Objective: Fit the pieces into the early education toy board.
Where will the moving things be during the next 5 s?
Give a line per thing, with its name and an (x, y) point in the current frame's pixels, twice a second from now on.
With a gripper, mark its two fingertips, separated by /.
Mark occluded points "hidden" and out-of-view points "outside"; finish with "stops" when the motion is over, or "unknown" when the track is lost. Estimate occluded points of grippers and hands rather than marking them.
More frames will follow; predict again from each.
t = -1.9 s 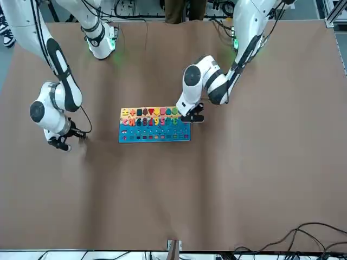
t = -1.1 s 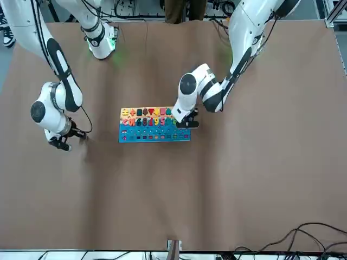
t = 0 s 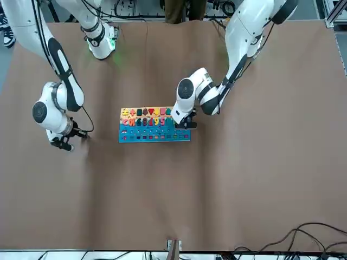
left gripper: (72, 149)/(69, 144) (89, 147)/(87, 141) (112, 141)/(110, 135) (115, 140)/(113, 135) (118, 140)/(116, 134) (119, 139)/(118, 133) stops
right gripper: (176, 126)/(181, 125) (176, 126)/(180, 124) (176, 127)/(181, 126) (176, 128)/(181, 126) (177, 129)/(181, 127) (177, 130)/(182, 128) (191, 138)/(196, 133) (227, 144)/(232, 138) (254, 127)/(266, 122) (277, 105)/(296, 102) (301, 82)/(327, 82)

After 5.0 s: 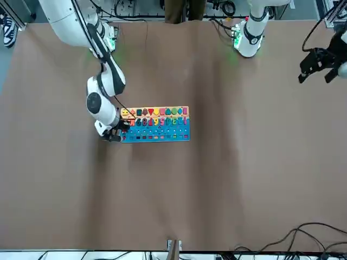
right gripper: (301, 82)/(327, 82) (302, 88)/(328, 87) (303, 90)/(328, 89) (307, 91)/(331, 89) (309, 91)/(334, 88) (308, 92)/(333, 90) (304, 92)/(330, 90) (301, 92)/(326, 90) stops

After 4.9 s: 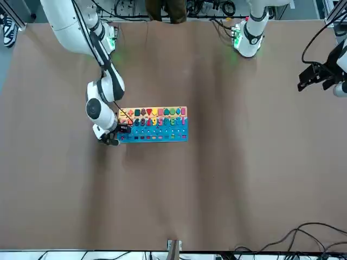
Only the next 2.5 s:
left gripper: (119, 144)/(118, 138) (118, 144)/(117, 138) (118, 144)/(117, 138) (115, 146)/(114, 139) (83, 138)/(78, 132) outside
right gripper: (300, 91)/(325, 89) (302, 91)/(327, 89) (303, 90)/(328, 88) (304, 90)/(329, 88) (301, 89)/(327, 88) (306, 88)/(332, 87)

